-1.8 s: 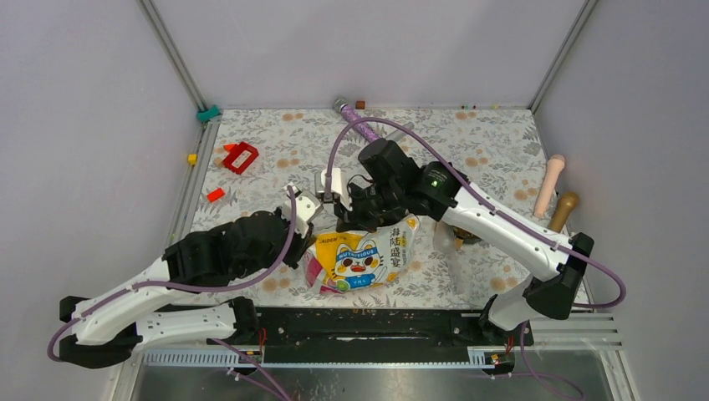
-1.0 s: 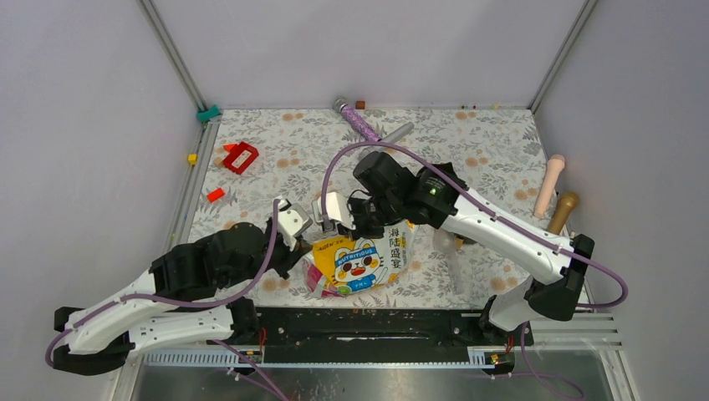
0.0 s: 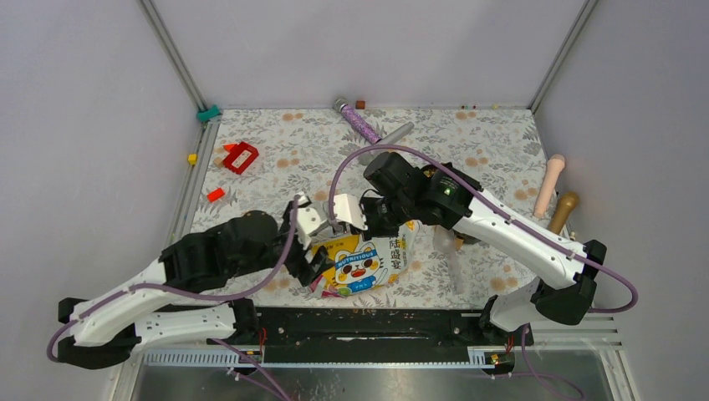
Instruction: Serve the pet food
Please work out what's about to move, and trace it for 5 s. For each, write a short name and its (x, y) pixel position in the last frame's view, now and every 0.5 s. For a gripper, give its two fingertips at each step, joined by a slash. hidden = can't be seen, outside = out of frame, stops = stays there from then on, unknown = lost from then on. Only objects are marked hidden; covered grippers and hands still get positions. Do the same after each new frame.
robot's left gripper: (319, 234)/(336, 262) (335, 230)/(346, 248) (334, 247)/(334, 247) (330, 251)/(330, 251) (327, 251)/(327, 251) (324, 252)/(324, 253) (323, 253)/(323, 254) (324, 257)/(324, 258) (325, 258)/(325, 259) (328, 243)/(337, 268) (336, 248)/(337, 248)
robot's right gripper: (363, 231)/(363, 231) (366, 236)/(366, 236) (365, 236)/(365, 235) (375, 240)/(371, 223) (377, 234)/(377, 232) (395, 233)/(392, 224) (393, 229)/(393, 229) (397, 236)/(394, 228) (382, 241)/(378, 228) (379, 234)/(379, 234) (380, 243)/(380, 243)

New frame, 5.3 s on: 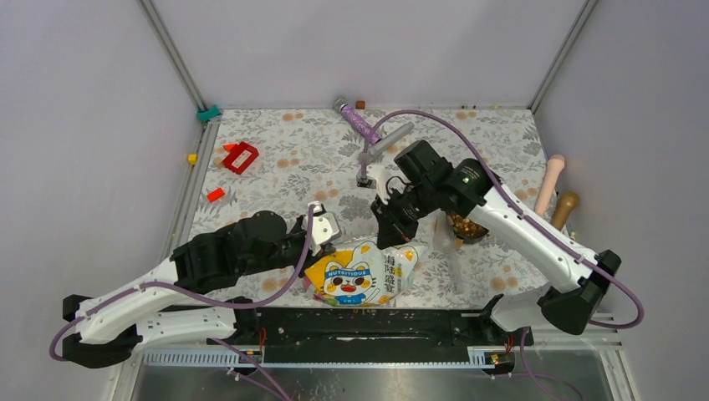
robot's right gripper: (379, 246)/(380, 244) (390, 250)/(393, 238) (397, 245)/(398, 238) (406, 245)/(408, 237) (412, 246)/(414, 240) (419, 246)/(419, 246) (418, 251)/(420, 240) (373, 254)/(374, 236) (341, 254)/(339, 239) (346, 251)/(346, 247) (356, 250)/(356, 248)

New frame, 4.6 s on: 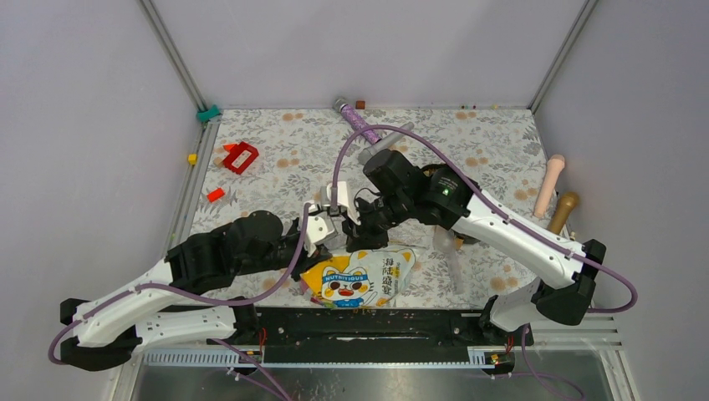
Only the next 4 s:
robot's left gripper: (331, 253)/(331, 254) (331, 254)/(332, 254) (333, 252)/(333, 253) (332, 252)/(332, 253) (333, 253)/(333, 253) (325, 216)/(344, 254) (236, 168)/(276, 158) (227, 198)/(263, 184) (221, 197)/(256, 181)
robot's right gripper: (348, 251)/(348, 248) (369, 252)/(369, 249) (393, 247)/(392, 246) (420, 246)/(420, 243) (433, 254)/(436, 229) (436, 214)/(467, 186) (478, 172)/(522, 172) (493, 181)/(529, 194) (498, 188)/(531, 206)

